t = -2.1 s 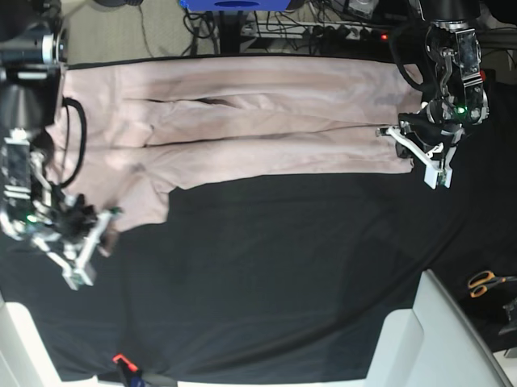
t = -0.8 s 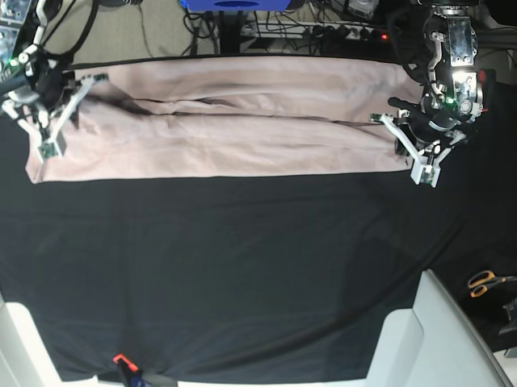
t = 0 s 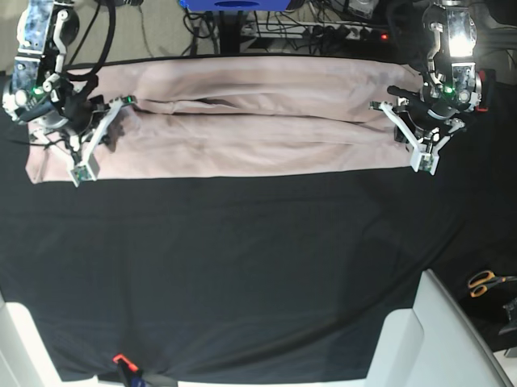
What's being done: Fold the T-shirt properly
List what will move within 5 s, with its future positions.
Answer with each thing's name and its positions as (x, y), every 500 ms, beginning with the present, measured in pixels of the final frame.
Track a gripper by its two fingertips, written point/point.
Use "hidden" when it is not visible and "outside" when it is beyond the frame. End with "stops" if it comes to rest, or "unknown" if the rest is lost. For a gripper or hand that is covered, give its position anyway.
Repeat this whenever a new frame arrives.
pink T-shirt: (221, 118) (221, 118) (221, 118) (221, 118) (221, 118) (221, 118) (221, 118) (221, 118) (208, 118) (183, 118) (174, 118)
robot's left gripper: (399, 139)/(398, 139) (399, 137)/(398, 137) (422, 151)/(385, 143) (468, 147)/(445, 154) (443, 112)/(420, 118) (417, 134)/(393, 139) (392, 132)/(382, 134) (395, 135)/(393, 135) (345, 143)/(343, 143) (273, 143)/(271, 142) (232, 152)/(230, 151)
robot's right gripper: (108, 144)/(107, 144) (130, 146)/(95, 157) (131, 144)/(93, 157) (131, 145)/(93, 158) (132, 149)/(94, 162) (133, 149)/(95, 162) (133, 149)/(94, 162) (131, 154)/(92, 162) (119, 159)/(80, 165) stops

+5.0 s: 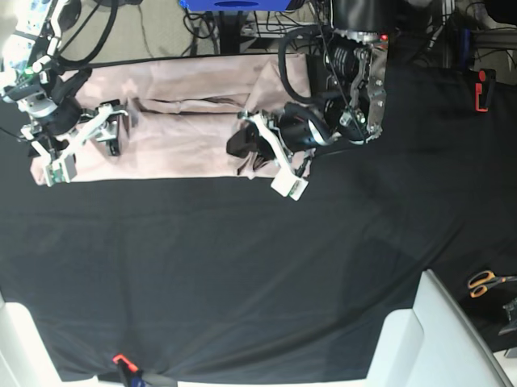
robot's left gripper: (232, 152)/(230, 151) (202, 147)/(196, 144) (185, 163)/(171, 153) (139, 191)/(126, 178) (415, 159)/(415, 159) (455, 107)/(455, 107) (454, 110)/(453, 110) (453, 116)/(453, 116) (336, 159)/(335, 159) (273, 163)/(273, 162) (240, 174)/(240, 173)
robot's right gripper: (116, 159)/(77, 166) (116, 159)/(77, 165) (116, 159)/(77, 165) (116, 159)/(77, 165) (178, 165)/(170, 169) (262, 165)/(261, 166) (237, 145)/(236, 145) (180, 118)/(180, 118) (114, 149)/(114, 149) (77, 137)/(77, 137) (77, 142)/(77, 142)

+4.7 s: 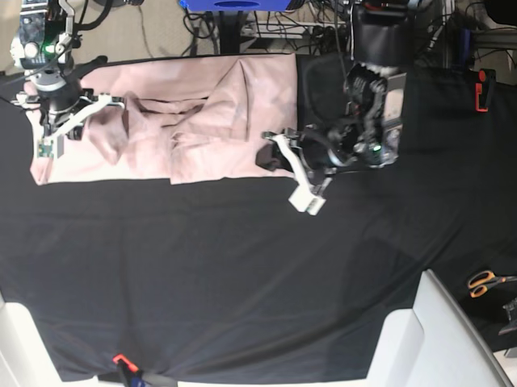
robot's left gripper: (259, 163)/(258, 163) (235, 164)/(234, 164) (248, 168)/(248, 168) (246, 167)/(246, 167) (223, 153)/(223, 153) (223, 144)/(222, 144) (251, 157)/(250, 156) (253, 135)/(253, 135) (263, 125)/(263, 125) (242, 126)/(242, 126) (214, 115)/(213, 115)
robot's right gripper: (78, 143)/(77, 143) (79, 140)/(78, 140) (86, 133)/(85, 133) (85, 133)/(85, 133) (85, 133)/(85, 133) (85, 135)/(84, 135) (85, 134)/(85, 134) (85, 134)/(85, 134) stops

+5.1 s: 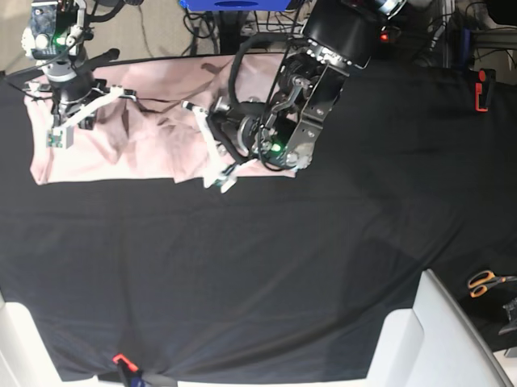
robot's left gripper: (208, 119)/(207, 119) (175, 112)/(175, 111) (166, 146)/(166, 146) (214, 129)/(214, 129) (190, 111)/(190, 111) (183, 90)/(183, 90) (212, 152)/(212, 152) (450, 131)/(450, 131) (458, 101)/(457, 101) (452, 100)/(452, 100) (452, 100)/(452, 100)
robot's right gripper: (89, 132)/(88, 132) (58, 138)/(57, 138) (52, 139)/(51, 139) (54, 139)/(53, 138) (54, 138)/(53, 138) (54, 137)/(54, 137) (60, 149)/(60, 149) (155, 190)/(141, 193) (193, 174)/(168, 181) (194, 179)/(170, 185) (183, 177)/(182, 177)

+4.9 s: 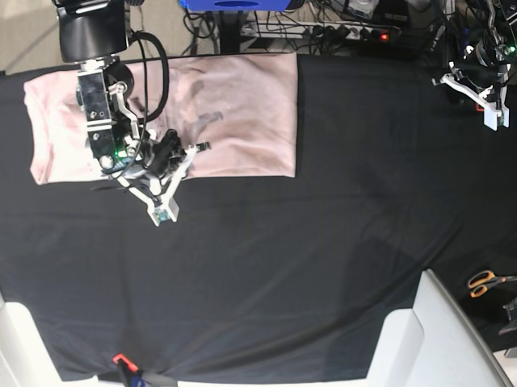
pink T-shirt: (165, 119) (164, 119) (164, 119) (163, 119) (163, 119) (164, 119) (165, 119) (167, 119) (170, 119) (172, 120) (178, 121)
robot's left gripper: (452, 100)/(452, 100) (451, 103)/(450, 103) (433, 110)/(433, 110) (433, 113)/(433, 113) (433, 114)/(433, 114) (430, 105)/(430, 105) stops
robot's right gripper: (186, 177)/(179, 179) (170, 177)/(169, 177) (165, 171)/(153, 173) (35, 207)/(4, 203) (13, 141)/outside (40, 144)/(25, 121) (67, 150)/(51, 130) (84, 122)/(68, 108) (81, 119)/(79, 117) (63, 135)/(61, 134) (103, 144)/(101, 143)

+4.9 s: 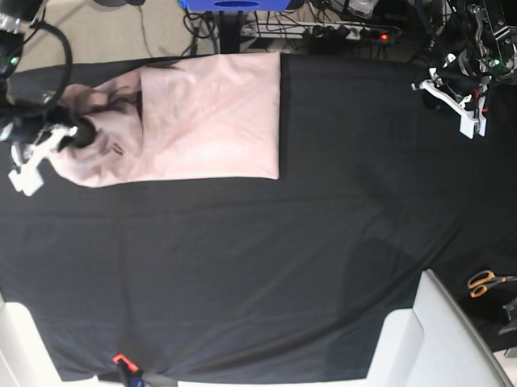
pink T-shirt: (175, 121) (191, 120) (206, 118) (215, 118) stops
robot's left gripper: (428, 106)/(427, 106) (427, 105)/(427, 105) (427, 105)/(427, 105) (427, 105)/(427, 105) (427, 105)/(427, 105) (427, 105)/(427, 105) (427, 105)/(426, 105) (428, 106)/(428, 106) (410, 105)/(410, 105) (410, 113)/(410, 113) (366, 131)/(361, 130)
robot's right gripper: (88, 145)/(86, 144) (167, 121)/(165, 119) (204, 114)/(201, 113) (226, 115)/(223, 114) (267, 114)/(233, 114) (300, 110)/(265, 118) (204, 118)/(203, 118) (168, 106)/(167, 106) (178, 96)/(178, 95) (182, 78)/(182, 78) (145, 108)/(144, 107)

